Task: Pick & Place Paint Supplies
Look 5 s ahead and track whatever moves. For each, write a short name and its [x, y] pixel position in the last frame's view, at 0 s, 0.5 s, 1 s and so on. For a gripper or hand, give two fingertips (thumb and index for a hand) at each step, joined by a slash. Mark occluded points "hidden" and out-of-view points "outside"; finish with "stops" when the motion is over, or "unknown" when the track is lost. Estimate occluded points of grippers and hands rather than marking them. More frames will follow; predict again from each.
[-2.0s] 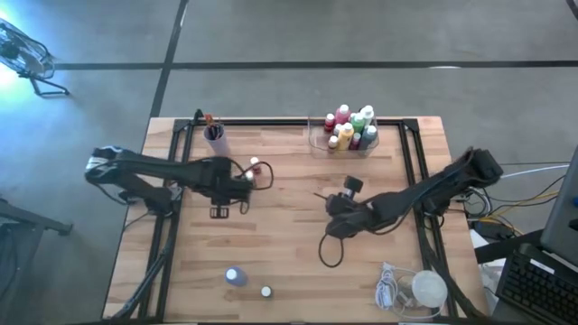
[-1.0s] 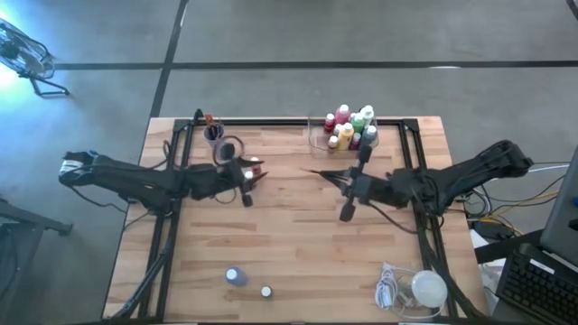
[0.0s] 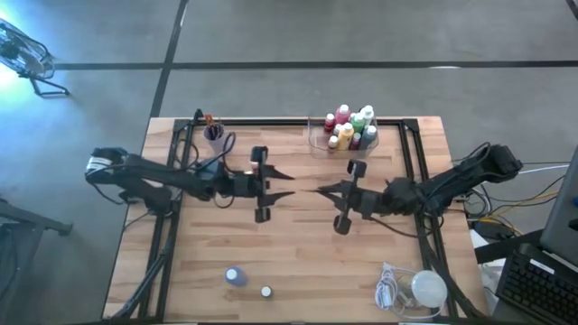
thin paintbrush: [312, 190] [312, 190] [308, 193] [310, 185] [312, 177] [285, 150] [235, 118] hidden hidden hidden hidden
robot's left gripper: [292, 178]/[292, 191] [303, 179]/[303, 192] [307, 183]/[306, 195] [306, 191]/[305, 193] [307, 192]/[307, 192] [290, 149]/[290, 150] [231, 99]/[231, 100] [219, 97]/[219, 97] [216, 106]/[216, 106] [216, 113]/[217, 113] [215, 117]/[216, 118]
robot's right gripper: [318, 189]/[318, 189] [317, 190]/[317, 189] [314, 191]/[314, 191] [313, 191]/[313, 190] [313, 187]/[314, 183] [324, 162]/[335, 150] [325, 160]/[340, 147] stops

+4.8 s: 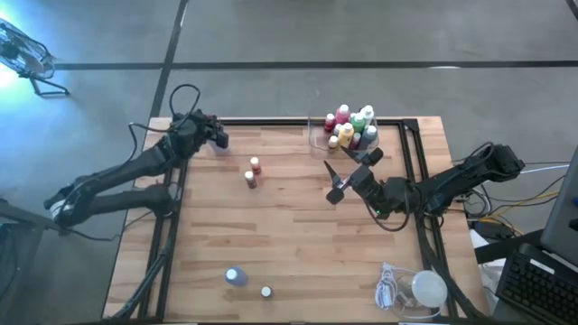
robot's left gripper: [215, 116]/[215, 116] [215, 121]/[215, 121] [215, 122]/[218, 123] [219, 111]/[227, 115] [244, 128]/[245, 137] [252, 164]/[252, 176] [233, 223]/[228, 234] [225, 250]/[218, 261] [231, 258]/[222, 272] [232, 262]/[221, 278] [224, 259]/[218, 274]

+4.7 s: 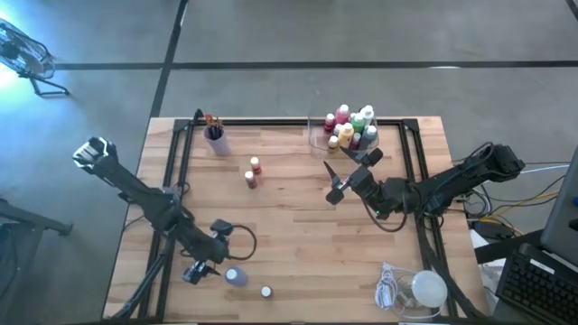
lavender paint bottle: [236, 276] [236, 276] [236, 276] [236, 276] [236, 276] [236, 276] [236, 276] [242, 265] [254, 238] [267, 206] [271, 178]
robot's left gripper: [230, 260]/[220, 276] [218, 257]/[214, 273] [217, 245]/[215, 259] [225, 265]/[216, 277] [235, 265]/[229, 279] [241, 270]/[233, 288] [248, 273]/[239, 291] [250, 273]/[244, 285] [262, 254]/[258, 267] [274, 200]/[276, 212] [269, 176]/[271, 187]
robot's right gripper: [325, 161]/[339, 147] [327, 159]/[345, 144] [327, 159]/[346, 144] [329, 157]/[347, 144] [329, 157]/[349, 143] [330, 157]/[349, 143] [329, 157]/[349, 143] [330, 157]/[348, 144] [317, 172]/[329, 155] [308, 191]/[316, 169] [306, 200]/[310, 178]

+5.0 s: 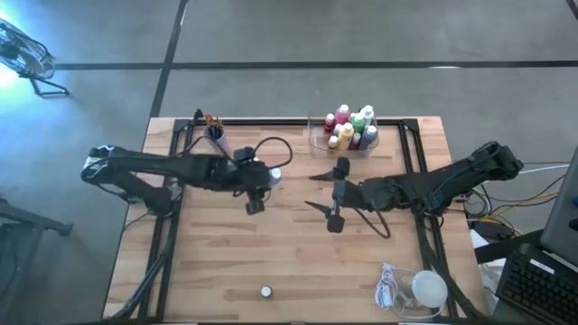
lavender paint bottle: [271, 178] [269, 184] [273, 187] [279, 188] [282, 188] [285, 188] [286, 187] [289, 187] [299, 175] [315, 137] [324, 121]
robot's left gripper: [269, 176]/[271, 187] [267, 182]/[268, 194] [278, 186]/[277, 198] [282, 186]/[281, 198] [281, 187]/[280, 199] [281, 187]/[280, 199] [281, 187]/[280, 199] [281, 182]/[280, 197] [257, 159]/[258, 179] stops
robot's right gripper: [306, 200]/[310, 178] [304, 203]/[306, 181] [302, 199]/[305, 176] [300, 197]/[303, 178] [300, 192]/[302, 177] [299, 189]/[300, 181] [299, 188]/[300, 181] [299, 187]/[300, 180] [306, 177]/[308, 170] [324, 126]/[328, 121] [328, 115]/[333, 110]

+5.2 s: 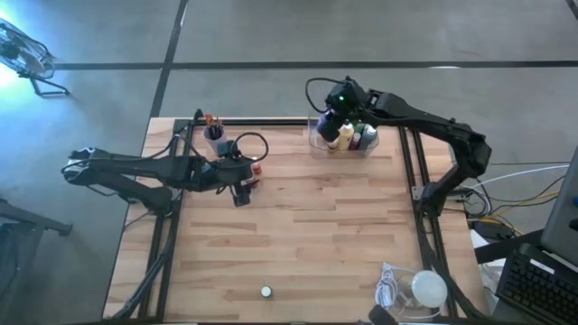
robot's right gripper: [327, 116]/[331, 111] [326, 120]/[330, 116] [328, 127]/[332, 122] [328, 127]/[334, 121] [329, 125]/[337, 116] [364, 108]/[369, 105] [384, 118]/[384, 118] [383, 120]/[383, 120] [385, 112]/[385, 112] [379, 79]/[379, 79] [399, 67]/[399, 67]

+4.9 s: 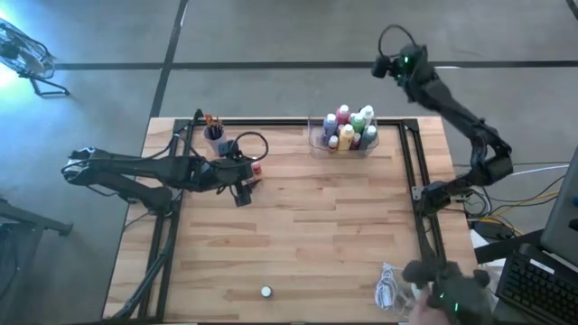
hand on the right: [424, 292]/[441, 293] [426, 276]/[446, 274] [409, 269]/[429, 267] outside outside outside outside outside outside outside outside
robot's right gripper: [395, 62]/[395, 62] [390, 86]/[390, 86] [378, 82]/[378, 82] [385, 93]/[385, 93] [392, 112]/[392, 112] [389, 127]/[389, 127] [383, 146]/[383, 146] [382, 153]/[382, 153] [378, 149]/[378, 149] [377, 146]/[377, 146] [373, 146]/[373, 146]

